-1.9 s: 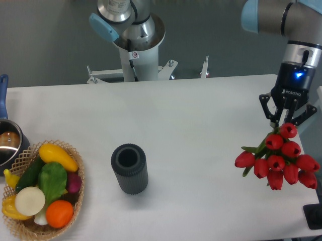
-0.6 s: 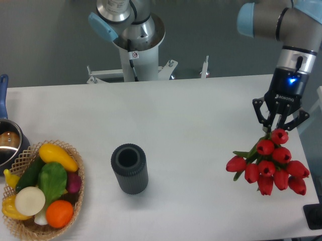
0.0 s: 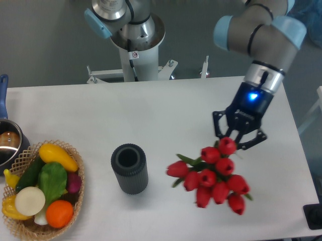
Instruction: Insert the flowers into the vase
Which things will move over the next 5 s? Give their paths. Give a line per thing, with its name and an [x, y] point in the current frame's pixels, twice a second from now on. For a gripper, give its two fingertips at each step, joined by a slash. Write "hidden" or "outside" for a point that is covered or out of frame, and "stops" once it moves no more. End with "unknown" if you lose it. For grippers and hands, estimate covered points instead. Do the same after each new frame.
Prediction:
red tulip bouquet: [211, 172] [157, 169] [132, 153] [102, 136] [93, 127] [98, 126] [103, 128] [104, 127] [107, 128] [111, 136] [114, 143]
gripper: [222, 160]/[220, 159] [175, 163]/[173, 162] [151, 157]/[149, 156] [127, 148]/[125, 146] [112, 143]/[110, 141] [116, 144]/[115, 142] [119, 144]/[118, 142] [116, 143]/[115, 141] [120, 146]/[119, 143] [121, 152]/[119, 149] [123, 156]/[121, 153]

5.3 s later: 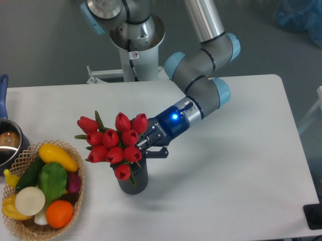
red tulip bouquet: [116, 145] [117, 147] [117, 149] [117, 151] [114, 156] [111, 162] [112, 161] [113, 154] [115, 150] stops
gripper: [126, 158]/[124, 155] [125, 159]/[123, 155] [125, 159]/[123, 156] [126, 161]/[123, 157] [130, 163]/[124, 155] [132, 163]/[125, 154] [134, 164]/[125, 152] [145, 164]/[132, 147] [149, 157]/[128, 133] [160, 156]/[138, 134] [202, 152]/[177, 135]

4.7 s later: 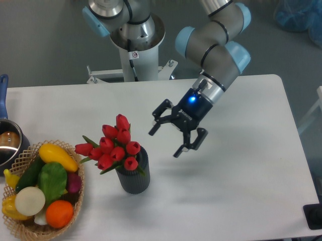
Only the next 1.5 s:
gripper: [174, 156]/[152, 136] [238, 144]/[209, 130] [306, 95]/[271, 91] [320, 39]/[286, 41]

